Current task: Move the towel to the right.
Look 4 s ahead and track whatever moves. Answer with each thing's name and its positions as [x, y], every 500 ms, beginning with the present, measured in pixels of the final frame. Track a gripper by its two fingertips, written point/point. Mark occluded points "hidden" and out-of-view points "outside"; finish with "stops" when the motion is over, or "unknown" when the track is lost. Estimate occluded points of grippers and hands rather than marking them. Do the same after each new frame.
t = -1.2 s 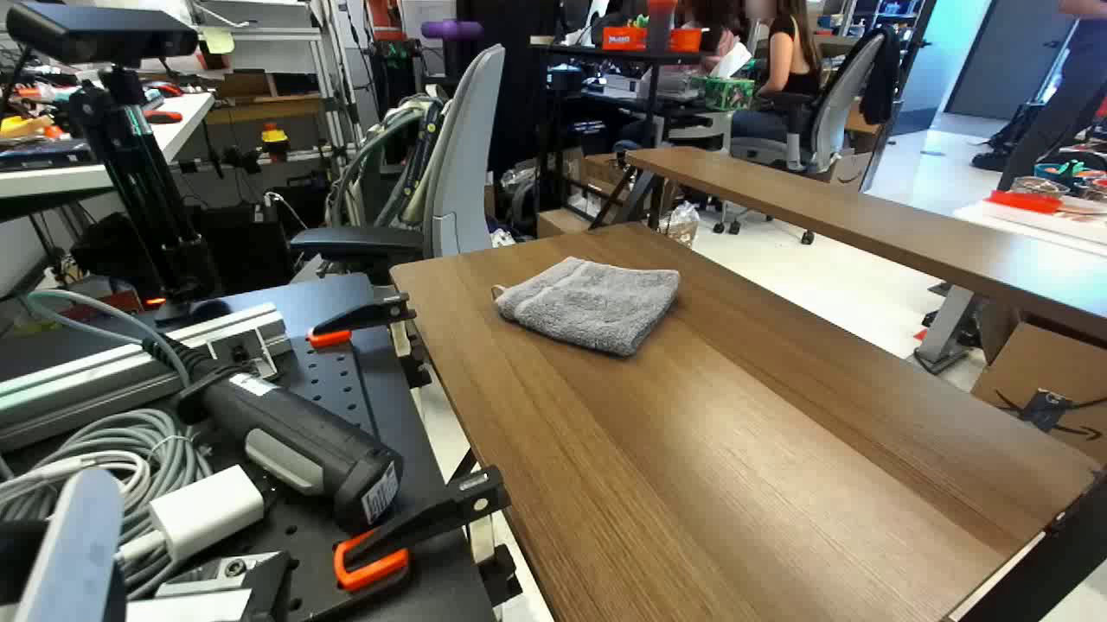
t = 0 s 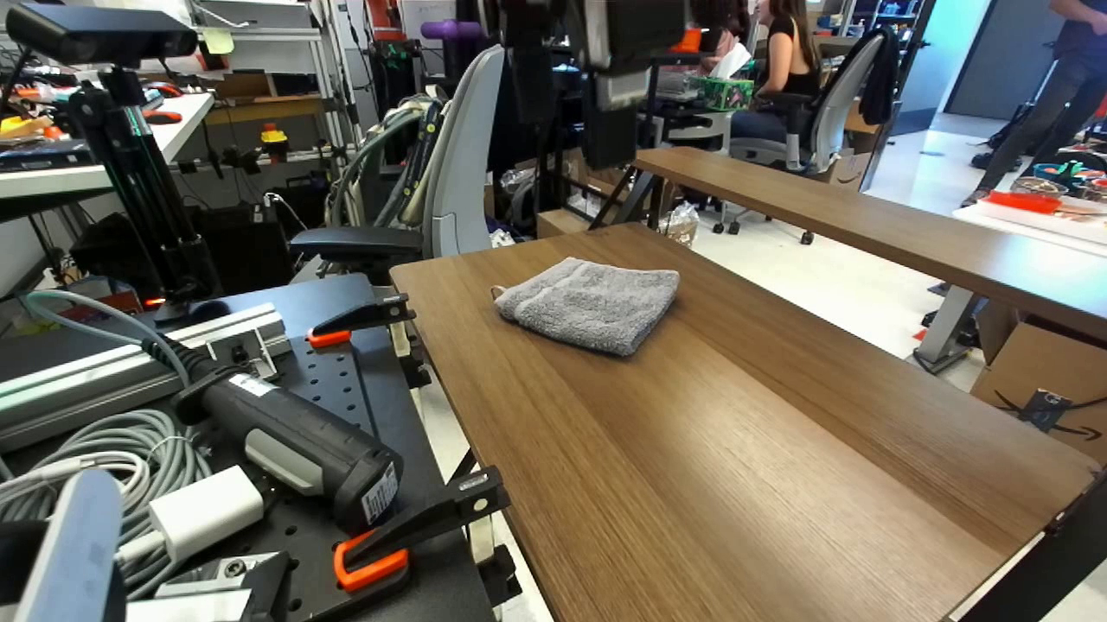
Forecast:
gray folded towel: [590, 302] [590, 302] [591, 304] [593, 305] [612, 315] [663, 356] [729, 418] [785, 465] [791, 466]
gripper: [613, 160]/[542, 121] [556, 228]/[516, 198] [553, 266]/[524, 239] [569, 306]/[543, 279] [587, 329]/[563, 299] [626, 365]/[599, 328] [684, 449]/[651, 391] [745, 485]/[705, 414] [764, 384]/[714, 330]

